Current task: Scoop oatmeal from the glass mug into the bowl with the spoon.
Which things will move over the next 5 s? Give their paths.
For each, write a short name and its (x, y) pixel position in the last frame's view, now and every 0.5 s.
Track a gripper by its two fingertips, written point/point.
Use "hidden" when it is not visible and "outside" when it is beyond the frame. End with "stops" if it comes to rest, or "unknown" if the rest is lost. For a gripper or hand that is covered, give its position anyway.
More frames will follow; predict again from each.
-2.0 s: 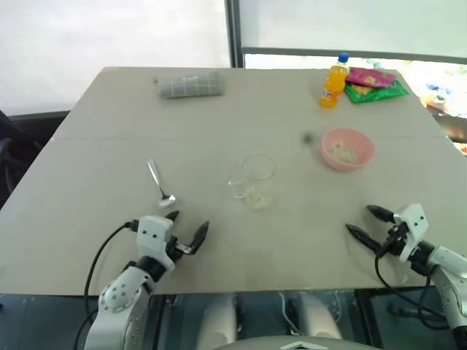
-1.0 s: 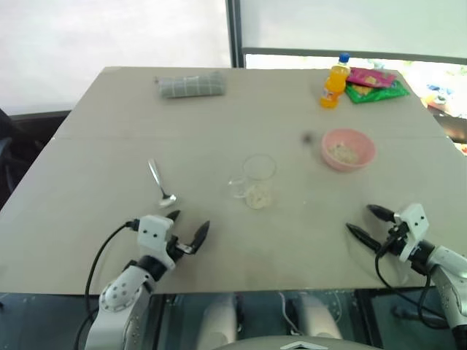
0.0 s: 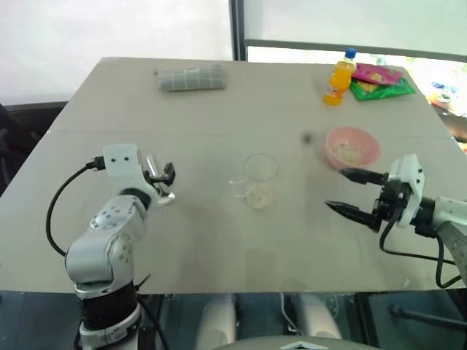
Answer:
metal spoon: (161, 187) (160, 186) (154, 182) (170, 155) (228, 104) (244, 99) (248, 106) (252, 112) (307, 83) (345, 99) (351, 112)
left gripper: (134, 168)/(171, 166) (142, 190)/(166, 189) (150, 186)/(157, 185) (166, 158)/(172, 158) (220, 110)/(225, 113) (235, 105)/(240, 110) (238, 111)/(244, 117) (240, 116)/(247, 124) (207, 144)/(224, 157) (204, 161)/(224, 178) (213, 172)/(232, 188)
right gripper: (325, 202)/(339, 171) (323, 205)/(336, 173) (320, 205)/(332, 171) (305, 163)/(319, 138) (269, 82)/(282, 79) (258, 58)/(267, 59) (258, 62)/(267, 63) (258, 66)/(266, 67) (338, 43)/(344, 44) (384, 75)/(390, 74) (388, 91)/(394, 90)

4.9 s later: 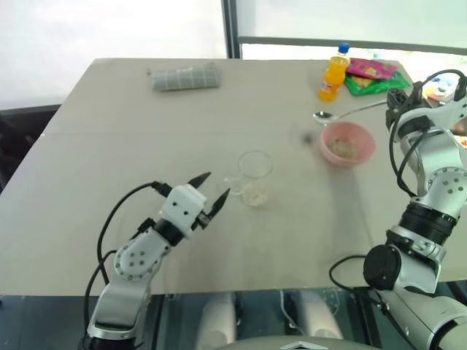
metal spoon: (351, 112) (350, 114) (350, 116) (326, 104) (299, 115) (281, 143) (289, 138) (310, 127) (323, 121) (326, 119) (352, 116)
clear glass mug: (255, 181) (255, 181) (252, 188) (251, 163) (265, 150) (272, 147) (273, 148) (279, 147) (282, 146) (284, 146) (281, 141)
left gripper: (212, 172)/(231, 188) (219, 170)/(237, 186) (233, 164)/(237, 167) (229, 145)/(233, 148) (246, 132)/(250, 135) (256, 129)/(260, 132) (258, 128)/(262, 131) (263, 124)/(267, 127) (267, 122)/(271, 125) (268, 122)/(272, 125) (263, 117)/(267, 120)
right gripper: (389, 91)/(395, 90) (387, 92)/(393, 90) (387, 92)/(393, 90) (362, 61)/(368, 61) (311, 66)/(317, 65) (273, 113)/(278, 109) (301, 103)/(306, 101) (337, 97)/(342, 96) (356, 98)/(361, 96) (362, 99)/(367, 97) (393, 98)/(398, 97)

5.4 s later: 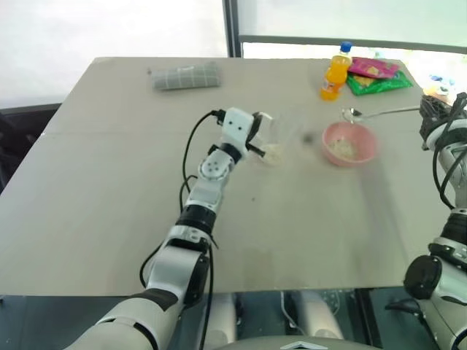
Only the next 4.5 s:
metal spoon: (378, 114) (367, 121) (355, 85) (309, 85) (297, 105) (285, 125) (276, 142) stops
clear glass mug: (277, 137) (269, 129) (269, 133) (269, 144) stops
left gripper: (258, 112)/(262, 115) (248, 104)/(252, 108) (244, 110)/(249, 113) (248, 122)/(252, 125) (246, 124)/(253, 130) (243, 126)/(254, 134) (241, 128)/(254, 138) (231, 136)/(247, 146) (204, 171)/(226, 183) (181, 208)/(211, 222)
right gripper: (422, 98)/(427, 96) (385, 87)/(390, 85) (374, 42)/(380, 40) (339, 34)/(344, 33) (327, 48)/(339, 46) (315, 62)/(333, 59) (305, 73)/(329, 70) (316, 95)/(340, 90) (333, 163)/(357, 152) (339, 217)/(360, 201)

